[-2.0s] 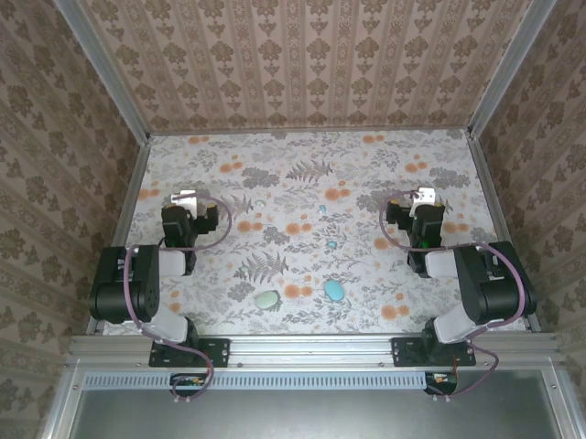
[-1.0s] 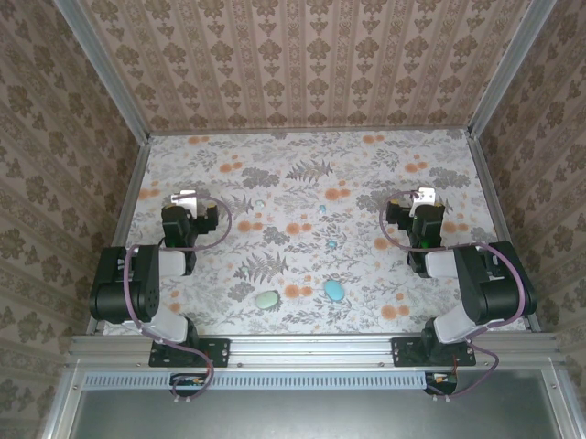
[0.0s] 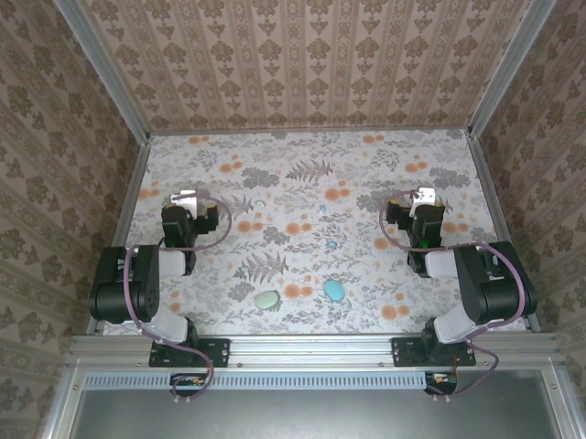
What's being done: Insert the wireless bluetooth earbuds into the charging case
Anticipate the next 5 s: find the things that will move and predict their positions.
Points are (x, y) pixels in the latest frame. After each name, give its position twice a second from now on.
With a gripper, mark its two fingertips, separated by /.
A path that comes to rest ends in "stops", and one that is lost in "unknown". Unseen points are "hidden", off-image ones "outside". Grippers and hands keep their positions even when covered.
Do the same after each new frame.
mint green charging case: (266, 299) (266, 299) (266, 299) (266, 299) (266, 299) hidden hidden hidden (299, 229) (300, 227) hidden
robot's left gripper: (178, 206)/(209, 206) (177, 184)/(210, 189) (260, 229)/(274, 260) (262, 272)/(267, 305) (270, 281)/(272, 312) (269, 292)/(269, 319) (269, 297)/(269, 310) (277, 261)/(279, 274) (298, 227)/(301, 240) (299, 227)/(303, 240) (303, 226)/(306, 239)
robot's right gripper: (397, 201)/(429, 203) (393, 178)/(426, 183) (355, 222)/(384, 223) (337, 225)/(366, 226) (319, 232)/(348, 230) (318, 232)/(347, 230) (318, 232)/(347, 230) (334, 219)/(359, 226) (313, 229)/(333, 234) (309, 223)/(325, 228) (299, 228)/(314, 233)

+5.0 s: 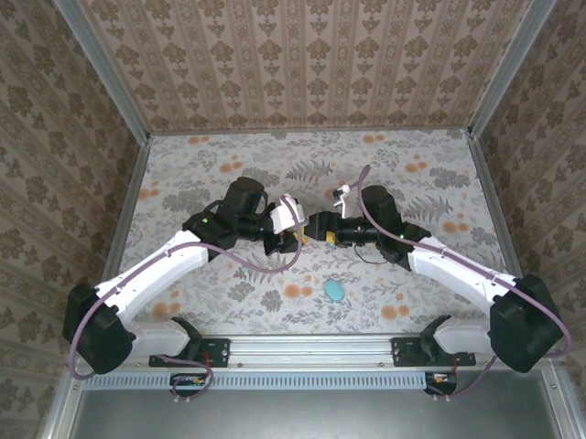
mint green charging case: hidden hidden (306, 194) (300, 178) (295, 174) (293, 172) (292, 173) (291, 172) (284, 180) (275, 190) (270, 196)
robot's left gripper: (303, 226)/(306, 239) (300, 217)/(306, 236) (270, 174)/(292, 202) (269, 162)/(286, 185) (284, 165)/(292, 184) (288, 169)/(293, 184) (289, 170)/(293, 183) (290, 172)/(293, 181) (277, 174)/(280, 182) (268, 191)/(270, 200) (267, 197)/(268, 206)
robot's right gripper: (299, 228)/(313, 233) (298, 227)/(302, 229) (309, 193)/(311, 198) (303, 173)/(304, 179) (300, 169)/(300, 175) (299, 169)/(298, 175) (297, 170)/(297, 176) (296, 168)/(295, 178) (310, 165)/(311, 178) (294, 200)/(308, 186) (286, 213)/(300, 197)

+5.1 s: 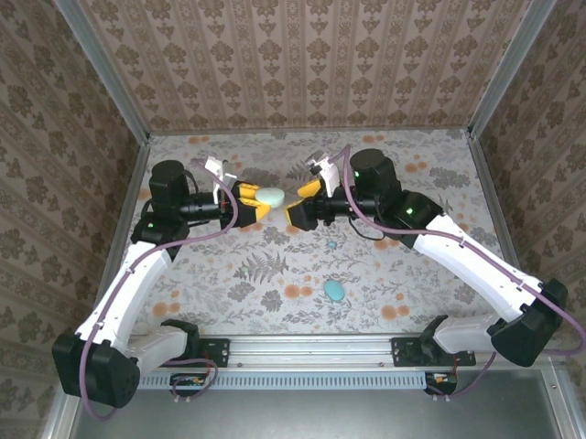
robot's right gripper: (284, 210)/(299, 193) (278, 205)/(292, 190) (282, 190)/(297, 180) (288, 181)/(304, 176) (295, 180)/(312, 176) (280, 207)/(296, 196) (282, 190)/(300, 181) (283, 187)/(301, 183) (283, 188)/(300, 186) (283, 193)/(300, 192) (282, 194)/(299, 193)

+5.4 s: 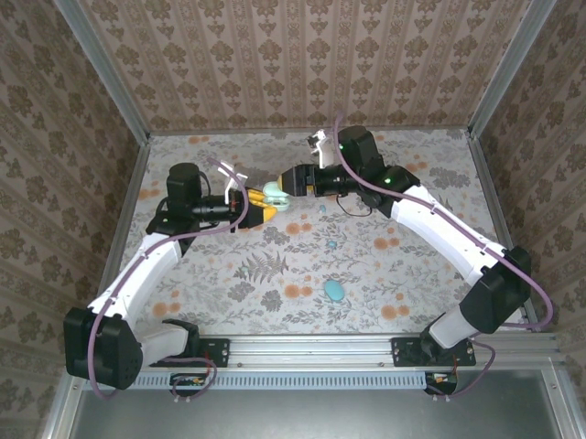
mint green charging case: (276, 197) (277, 204) (276, 203) (275, 203) (275, 206) (274, 210) (259, 207) (238, 206) (234, 210) stops
robot's left gripper: (274, 203)/(275, 209) (274, 205)/(275, 211) (274, 204)/(275, 211) (273, 208)/(274, 215) (272, 210)/(274, 217) (272, 210)/(274, 217) (267, 208)/(269, 215) (231, 208)/(237, 215) (229, 212)/(235, 219) stops
robot's right gripper: (280, 183)/(296, 182) (280, 181)/(296, 181) (277, 209)/(293, 202) (281, 190)/(300, 185) (280, 188)/(298, 187) (278, 188)/(295, 186) (276, 196)/(292, 193) (264, 197)/(283, 197) (256, 186)/(275, 185) (252, 194)/(264, 192) (253, 201)/(262, 199)

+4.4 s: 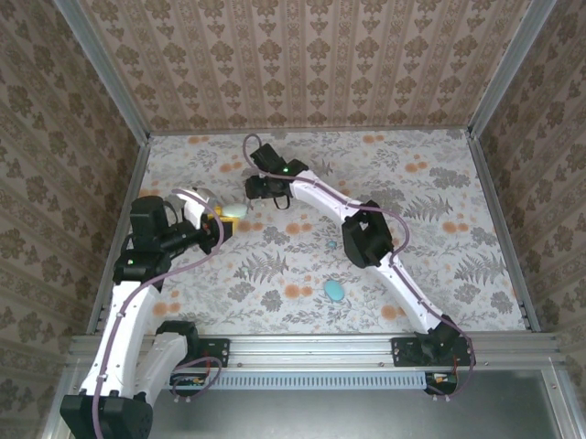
mint green charging case: (234, 212) (233, 213) (233, 213) (239, 215) (257, 221) (259, 220) (259, 220) (258, 220) (259, 220) (261, 220) (267, 219)
robot's left gripper: (228, 213)/(235, 219) (228, 214)/(235, 220) (228, 214)/(235, 220) (229, 214)/(236, 220) (251, 221)/(257, 227) (255, 220)/(261, 226) (255, 220)/(261, 226) (254, 220)/(260, 226) (253, 220)/(259, 225) (254, 220)/(260, 226) (265, 217)/(270, 224)
robot's right gripper: (252, 191)/(266, 190) (251, 198)/(263, 196) (256, 205)/(263, 203) (275, 216)/(279, 215) (316, 246)/(323, 246) (307, 246)/(321, 248) (310, 237)/(319, 234) (314, 244)/(323, 240) (315, 248)/(323, 244) (319, 248)/(322, 247) (305, 227)/(309, 226)

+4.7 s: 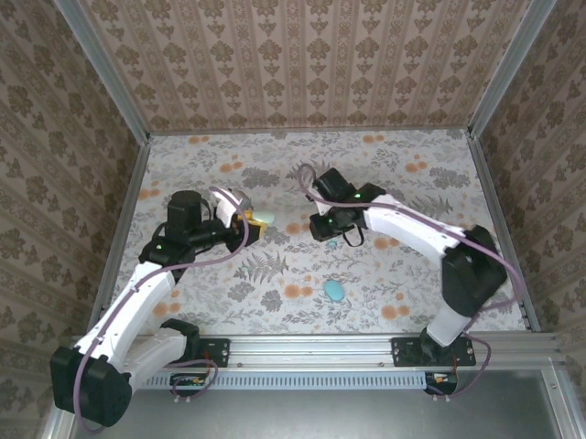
mint green charging case: (262, 219) (272, 218) (279, 218) stops
robot's left gripper: (258, 218)/(264, 225) (274, 220)/(278, 228) (275, 217)/(280, 225) (277, 217)/(282, 226) (279, 220)/(283, 229) (279, 220)/(283, 229) (279, 220)/(283, 229) (281, 221)/(285, 230) (281, 221)/(285, 230) (281, 219)/(285, 228) (278, 218)/(281, 226)
robot's right gripper: (316, 233)/(319, 232) (294, 227)/(298, 226) (286, 228)/(289, 227) (289, 215)/(292, 214) (287, 212)/(290, 211) (278, 217)/(282, 216) (277, 218)/(281, 217) (276, 223)/(285, 219) (278, 217)/(290, 215) (284, 209)/(295, 209) (286, 208)/(297, 208)

